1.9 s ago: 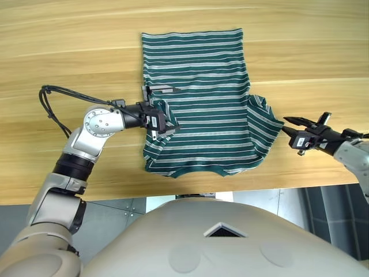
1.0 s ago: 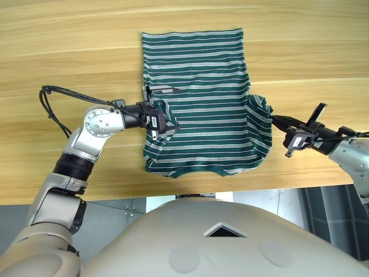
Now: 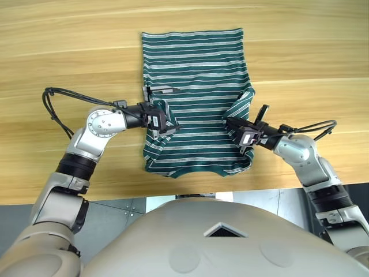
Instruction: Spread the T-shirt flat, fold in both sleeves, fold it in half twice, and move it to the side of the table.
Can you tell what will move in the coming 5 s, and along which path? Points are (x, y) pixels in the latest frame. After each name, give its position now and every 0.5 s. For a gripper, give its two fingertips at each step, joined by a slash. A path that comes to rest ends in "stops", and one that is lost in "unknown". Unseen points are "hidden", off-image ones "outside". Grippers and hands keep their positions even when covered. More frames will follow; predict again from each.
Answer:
green striped T-shirt: (197, 103) (195, 102) (194, 102) (193, 102) (193, 103) (193, 104) (194, 104) (194, 104) (194, 104) (195, 103) (198, 116)
left gripper: (182, 89)/(182, 125) (182, 89)/(182, 125) (183, 90)/(184, 125) (184, 90)/(185, 126) (143, 119)/(145, 153) (137, 135)/(139, 169) (150, 143)/(150, 170) (153, 153)/(152, 170) (153, 159)/(152, 168) (155, 164)/(154, 168) (156, 172)/(155, 177)
right gripper: (226, 118)/(226, 121) (217, 116)/(218, 120) (212, 110)/(210, 120) (209, 101)/(202, 121) (251, 116)/(242, 146) (255, 137)/(250, 170) (239, 150)/(237, 177) (230, 158)/(228, 176) (229, 160)/(230, 170) (236, 160)/(237, 166) (245, 171)/(246, 177)

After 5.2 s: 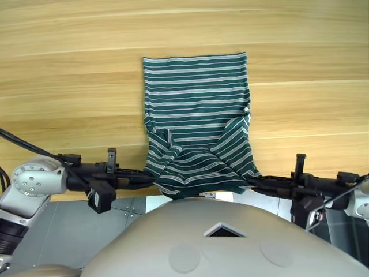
green striped T-shirt: (198, 125) (199, 103) (199, 91) (201, 79) (200, 80) (201, 80) (198, 103) (194, 132) (197, 124) (212, 100) (210, 101)
left gripper: (156, 178)/(155, 183) (161, 113)/(161, 121) (159, 53)/(161, 58) (155, 38)/(158, 41) (141, 43)/(150, 45) (109, 15)/(123, 15) (97, 0)/(113, 0) (88, 0)/(103, 0) (42, 0)/(54, 0) (67, 10)/(78, 11) (105, 59)/(112, 67)
right gripper: (246, 179)/(248, 185) (243, 123)/(244, 130) (238, 53)/(238, 59) (240, 46)/(238, 51) (259, 25)/(248, 29) (258, 42)/(242, 62) (222, 69)/(211, 108) (186, 70)/(179, 117) (180, 52)/(169, 87) (241, 31)/(215, 62) (231, 68)/(215, 102)

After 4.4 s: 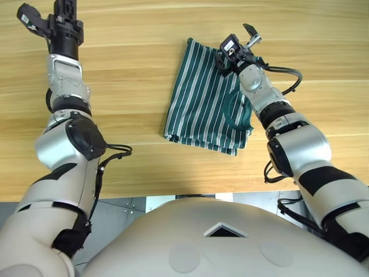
green striped T-shirt: (212, 99) (211, 101) (209, 103) (208, 104) (208, 104) (208, 104) (208, 104) (207, 103) (206, 114) (205, 125) (204, 125)
left gripper: (60, 0)/(72, 0) (97, 49)/(105, 55) (135, 99)/(139, 111) (165, 138)/(166, 156) (169, 134)/(168, 157) (174, 131)/(169, 159) (172, 135)/(170, 149) (170, 140)/(169, 145) (168, 150)/(166, 155) (166, 159)/(164, 164) (167, 152)/(165, 158)
right gripper: (243, 24)/(216, 54) (233, 61)/(215, 94) (222, 98)/(214, 134) (215, 128)/(214, 165) (221, 125)/(220, 159) (227, 122)/(225, 154) (231, 130)/(229, 156) (230, 138)/(231, 147) (233, 148)/(235, 155) (236, 157)/(239, 164) (239, 156)/(242, 163)

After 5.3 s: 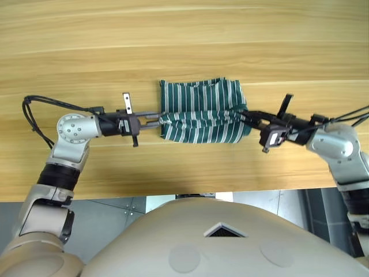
green striped T-shirt: (204, 111) (206, 92) (207, 79) (209, 68) (209, 68) (209, 68) (209, 68) (209, 74) (213, 81) (218, 88) (219, 92)
left gripper: (165, 115)/(164, 122) (169, 77)/(171, 84) (151, 34)/(160, 37) (127, 0)/(142, 0) (142, 18)/(153, 20) (191, 45)/(192, 48) (192, 47)/(194, 50) (193, 54)/(194, 57) (199, 62)/(199, 65) (206, 70)/(206, 73) (203, 70)/(203, 73)
right gripper: (239, 113)/(239, 118) (235, 76)/(234, 80) (246, 46)/(236, 50) (260, 17)/(239, 23) (236, 38)/(220, 43) (190, 81)/(189, 85) (199, 77)/(198, 80) (198, 88)/(197, 91) (200, 96)/(200, 99) (205, 103)/(204, 106) (205, 108)/(204, 111)

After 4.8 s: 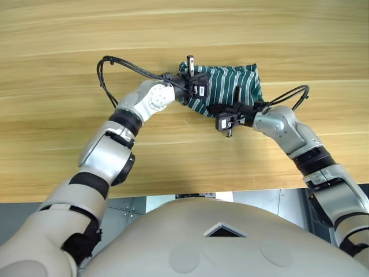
green striped T-shirt: (221, 92) (215, 93) (210, 94) (209, 94) (210, 94) (210, 94) (211, 93) (212, 91) (212, 89) (213, 88) (215, 86)
left gripper: (210, 74)/(210, 77) (193, 63)/(193, 65) (181, 54)/(181, 57) (185, 66)/(185, 69) (162, 100)/(161, 103) (167, 92)/(167, 95) (173, 102)/(172, 104) (174, 102)/(174, 105) (174, 103)/(174, 106) (175, 101)/(175, 104) (176, 99)/(175, 102)
right gripper: (207, 107)/(206, 110) (202, 111)/(202, 113) (199, 110)/(199, 113) (199, 94)/(199, 97) (187, 93)/(187, 96) (189, 91)/(188, 94) (188, 88)/(187, 91) (188, 83)/(187, 86) (208, 72)/(207, 75) (215, 58)/(214, 61) (185, 64)/(184, 67)

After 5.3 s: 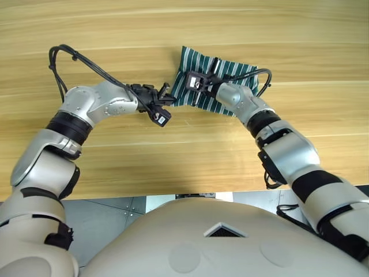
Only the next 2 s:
green striped T-shirt: (217, 83) (258, 86) (299, 90) (318, 92) (323, 93)
left gripper: (176, 99)/(176, 102) (141, 58)/(142, 59) (105, 16)/(108, 17) (86, 0)/(90, 0) (79, 0)/(83, 0)
right gripper: (186, 72)/(184, 75) (242, 64)/(240, 66) (299, 57)/(296, 58) (293, 34)/(289, 34) (245, 0)/(241, 0)

